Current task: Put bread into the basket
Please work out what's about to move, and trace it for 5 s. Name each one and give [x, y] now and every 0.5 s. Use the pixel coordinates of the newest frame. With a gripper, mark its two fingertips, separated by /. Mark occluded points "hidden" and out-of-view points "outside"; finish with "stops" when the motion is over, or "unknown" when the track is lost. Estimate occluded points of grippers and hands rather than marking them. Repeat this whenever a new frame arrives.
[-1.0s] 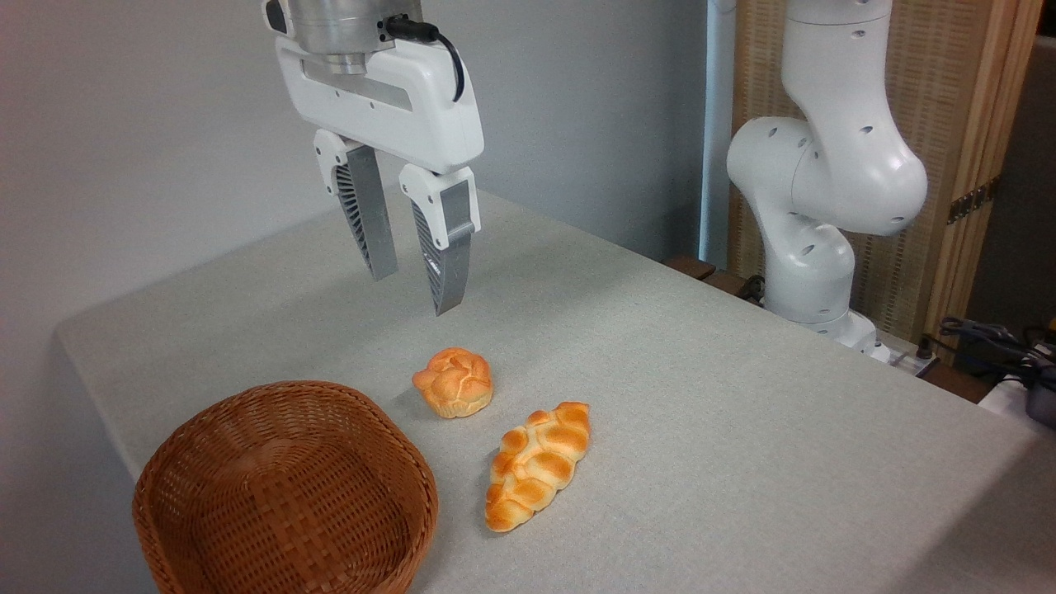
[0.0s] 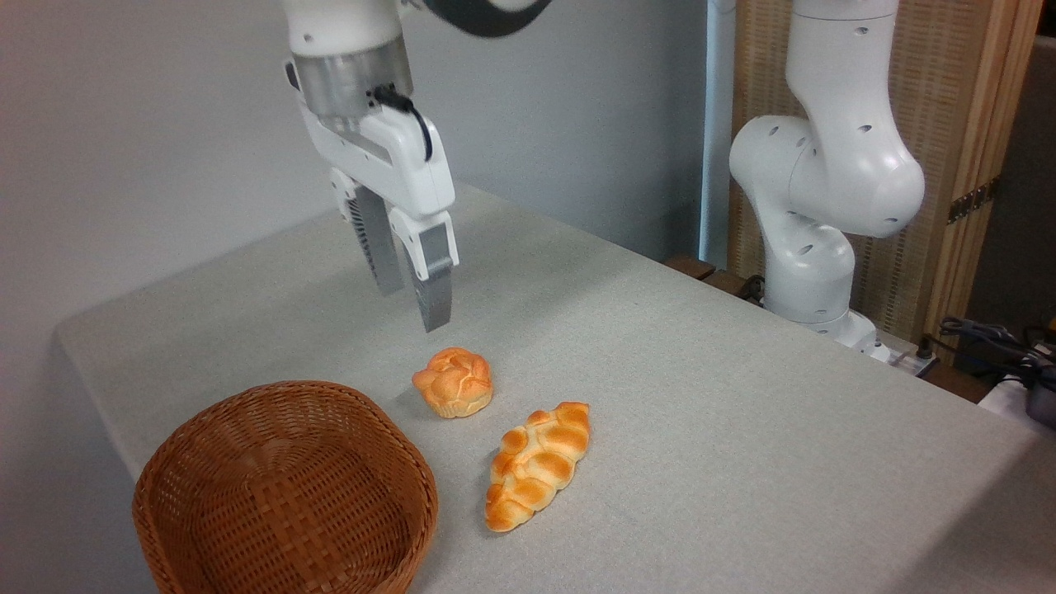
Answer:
round golden bread roll: [454, 383] [454, 383] [444, 368] [441, 369] [439, 370] [376, 328] [266, 408] [263, 452] stops
white robot gripper with grey fingers: [391, 292]/[437, 327] [439, 346]/[475, 381] [439, 371]/[475, 406] [439, 371]/[470, 400] [439, 371]/[465, 394] [380, 337]/[402, 357] [274, 414]/[294, 436] [242, 422]/[275, 457] [234, 423]/[269, 462] [260, 400]/[300, 438] [321, 343]/[369, 377]

